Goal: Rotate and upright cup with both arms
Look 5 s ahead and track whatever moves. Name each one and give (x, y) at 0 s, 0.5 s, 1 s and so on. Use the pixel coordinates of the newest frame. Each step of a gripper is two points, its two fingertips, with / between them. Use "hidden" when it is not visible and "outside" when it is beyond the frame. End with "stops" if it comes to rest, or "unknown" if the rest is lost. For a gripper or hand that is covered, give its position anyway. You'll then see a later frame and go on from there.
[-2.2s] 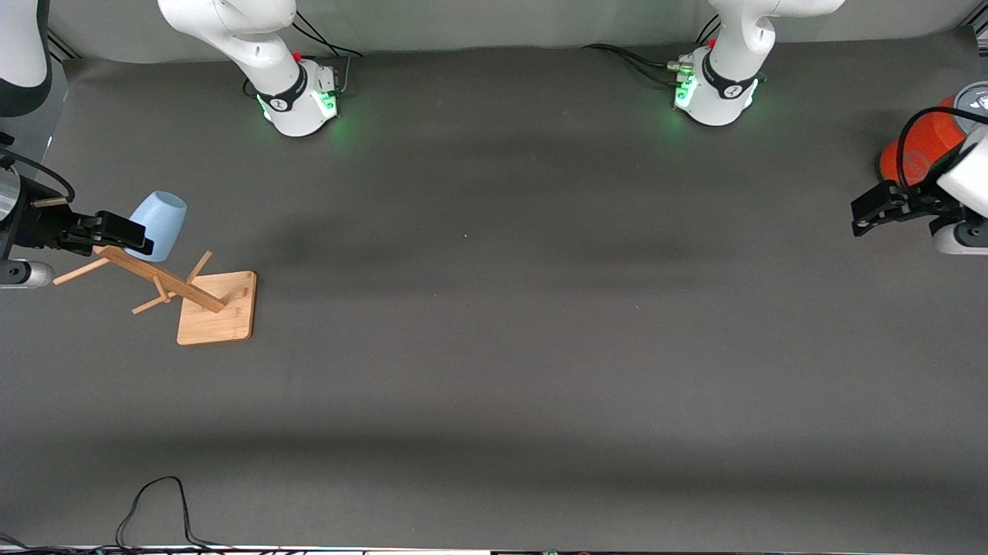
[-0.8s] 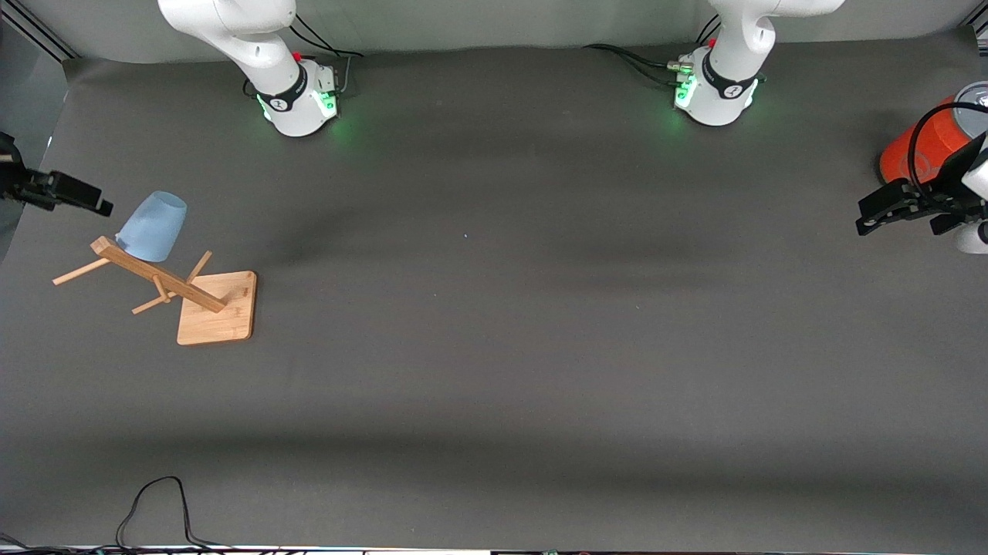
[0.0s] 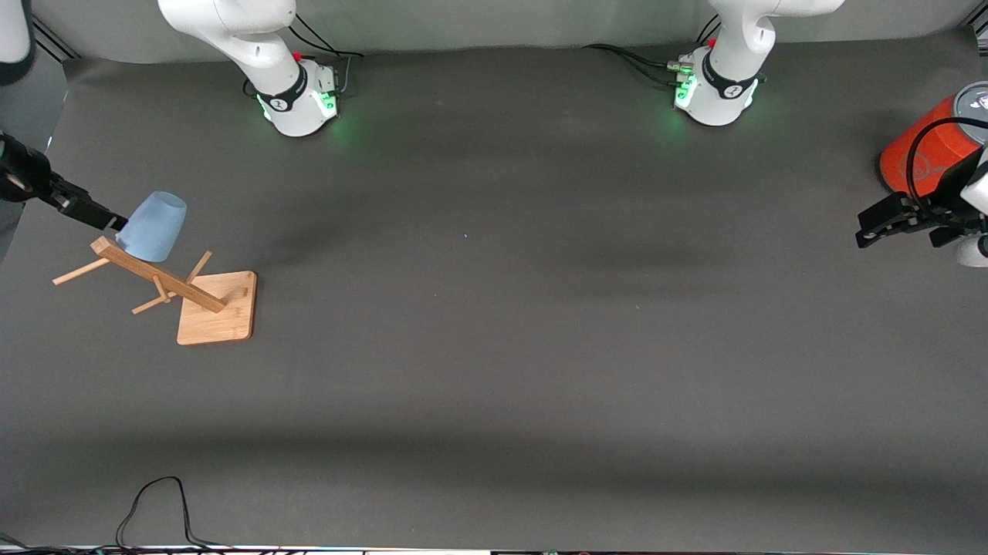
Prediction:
light blue cup: (153, 227) (153, 227) (153, 227) (153, 225) (150, 213) (148, 201) (202, 165) (333, 152) (417, 181) (498, 212) (541, 233)
robot's left gripper: (862, 241)/(931, 241) (888, 255)/(959, 252) (903, 255)/(975, 252) (880, 260)/(951, 259) (863, 267)/(931, 270) (867, 267)/(934, 273) (859, 263)/(923, 269) (859, 258)/(923, 265) (851, 264)/(914, 271) stops
robot's right gripper: (88, 200)/(124, 226) (119, 217)/(150, 243) (127, 223)/(158, 248) (137, 226)/(168, 250) (141, 228)/(168, 249) (134, 200)/(159, 224) (180, 161)/(204, 189) (314, 144)/(334, 178) (450, 178)/(464, 215) (514, 202)/(520, 236) (527, 221)/(530, 252)

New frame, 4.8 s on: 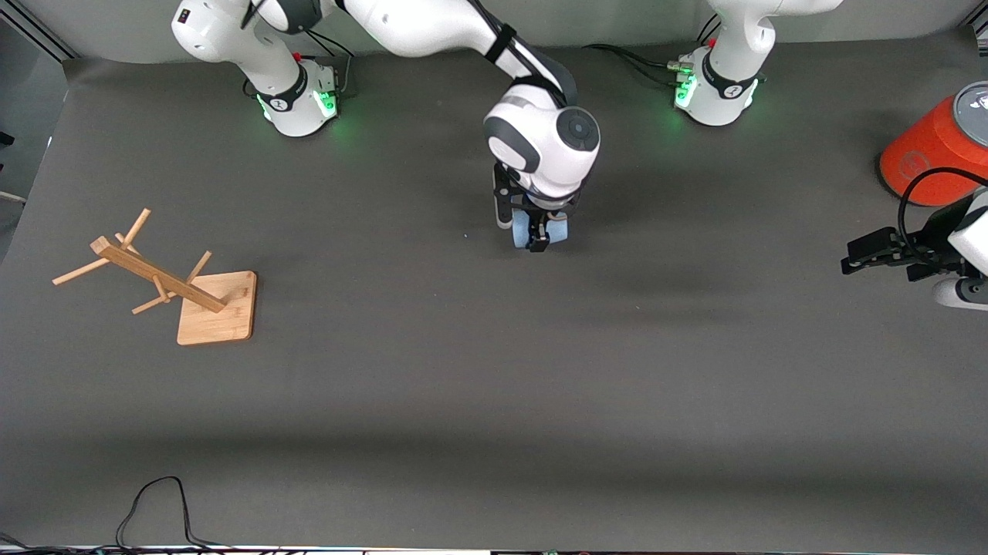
robot's left gripper: (846, 268)/(908, 274) (847, 268)/(908, 276) (844, 272)/(906, 280) (845, 272)/(907, 280) (851, 297)/(911, 302) (797, 297)/(856, 304) (663, 283)/(720, 282) (577, 276)/(625, 273) (519, 250)/(559, 251) (518, 254)/(551, 257) (538, 245)/(553, 248)
robot's right gripper: (525, 214)/(529, 246) (528, 225)/(531, 255) (530, 224)/(532, 259) (533, 224)/(536, 260) (528, 193)/(531, 233) (444, 166)/(460, 214) (298, 174)/(331, 222) (145, 187)/(192, 215) (90, 231)/(145, 235) (78, 250)/(136, 248) (73, 251)/(132, 249)

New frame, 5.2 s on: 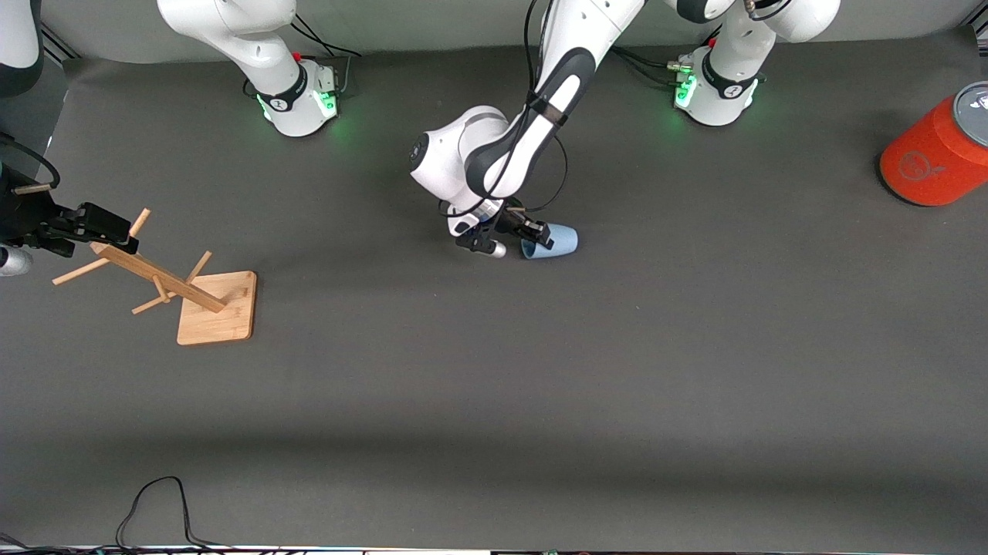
light blue cup: (550, 242) (557, 256) (648, 291) (766, 311) (804, 313) (792, 319) (782, 319) (771, 319) stops
robot's left gripper: (544, 243)/(551, 245) (569, 269)/(572, 269) (665, 293)/(669, 293) (803, 325)/(808, 325) (836, 319)/(841, 319) (797, 332)/(800, 332) (785, 335)/(788, 335) (770, 328)/(801, 330) (782, 310)/(832, 313) (821, 290)/(877, 292) (821, 296)/(879, 296)

